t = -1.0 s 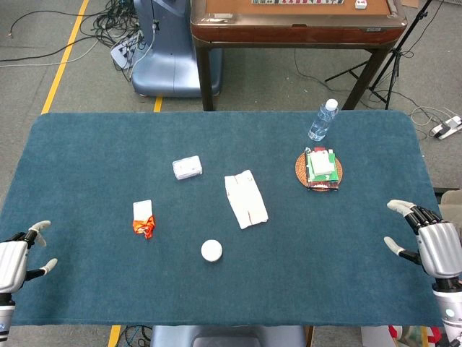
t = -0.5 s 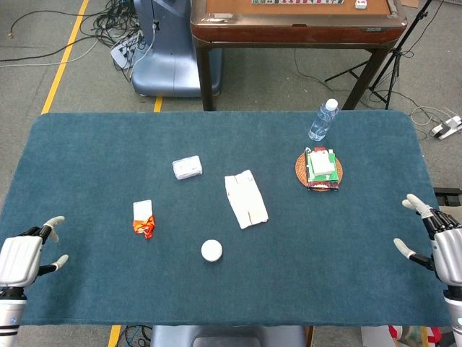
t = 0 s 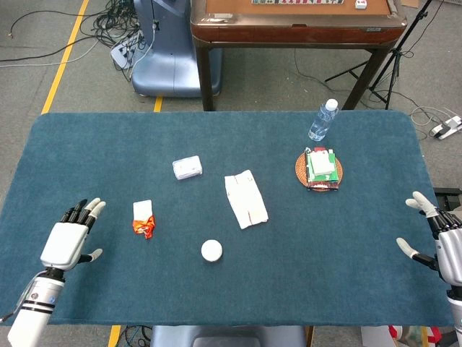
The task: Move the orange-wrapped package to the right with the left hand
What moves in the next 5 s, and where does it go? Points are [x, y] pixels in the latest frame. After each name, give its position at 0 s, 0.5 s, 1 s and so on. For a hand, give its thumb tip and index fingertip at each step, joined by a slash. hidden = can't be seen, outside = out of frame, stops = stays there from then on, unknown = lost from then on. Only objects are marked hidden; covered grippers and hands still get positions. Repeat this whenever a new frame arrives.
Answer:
orange and white package: [144, 218] [144, 218] [144, 218] [144, 218] [145, 218] [157, 218] [175, 220] [180, 219] stops
left hand: [100, 251]/[104, 203] [124, 239]/[131, 192] [138, 229]/[144, 183] [139, 221]/[148, 176] [143, 220]/[153, 178] [157, 220]/[168, 181] [175, 220]/[188, 181] [185, 218]/[201, 180] [170, 219]/[183, 176] [176, 226]/[188, 183] [181, 226]/[194, 185]
right hand: [398, 240]/[406, 202] [397, 240]/[404, 202] [398, 239]/[406, 202] [398, 239]/[407, 202] [400, 239]/[409, 201] [401, 238]/[410, 201] [403, 239]/[412, 201] [408, 239]/[419, 201] [409, 239]/[419, 201] [413, 239]/[424, 200] [415, 239]/[426, 200]

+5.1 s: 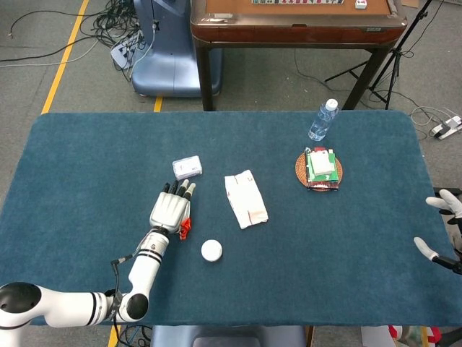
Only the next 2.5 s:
orange and white package: [182, 218] [188, 215] [194, 210] stops
left hand: [182, 225]/[195, 184] [190, 220]/[204, 181] [199, 216]/[214, 177] [185, 215]/[200, 173] [130, 232]/[139, 185] [82, 254]/[87, 202]
right hand: [415, 239]/[427, 200] [417, 239]/[429, 200] [421, 238]/[433, 200] [420, 238]/[431, 200] [411, 238]/[421, 200] [406, 237]/[415, 200]

